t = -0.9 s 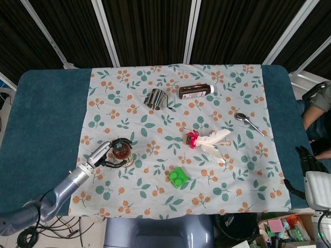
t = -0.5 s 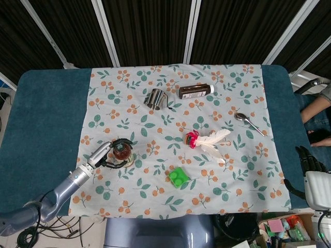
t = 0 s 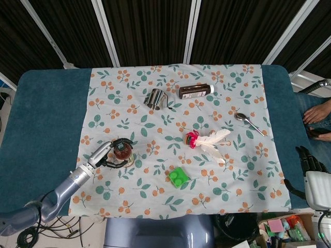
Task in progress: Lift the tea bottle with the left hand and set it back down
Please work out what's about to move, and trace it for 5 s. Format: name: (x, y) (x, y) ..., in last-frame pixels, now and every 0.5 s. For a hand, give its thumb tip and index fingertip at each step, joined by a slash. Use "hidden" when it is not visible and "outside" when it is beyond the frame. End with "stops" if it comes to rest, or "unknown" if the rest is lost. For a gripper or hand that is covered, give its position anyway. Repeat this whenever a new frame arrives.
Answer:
tea bottle with dark cap: (124, 154) (124, 154) (123, 146) (121, 135) (118, 127) (117, 122) (110, 116) (107, 118) (111, 125) (113, 127) (113, 129)
left robot hand: (127, 161)/(132, 148) (127, 161)/(132, 148) (127, 154)/(132, 139) (126, 144)/(131, 128) (117, 136)/(127, 116) (117, 129)/(126, 112) (109, 120)/(118, 104) (108, 124)/(115, 106) (111, 134)/(119, 114) stops

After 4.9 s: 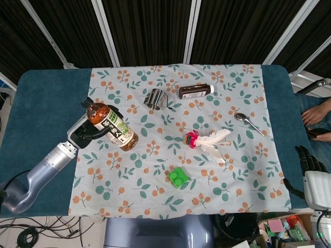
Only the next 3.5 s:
tea bottle with dark cap: (112, 126) (120, 141) (128, 150) (130, 155) (127, 157) stops
left robot hand: (110, 129)/(118, 111) (122, 147)/(129, 130) (131, 157)/(137, 141) (134, 163)/(140, 148) (127, 169)/(133, 142) (115, 169)/(122, 135) (80, 162)/(80, 128) (44, 158)/(34, 121)

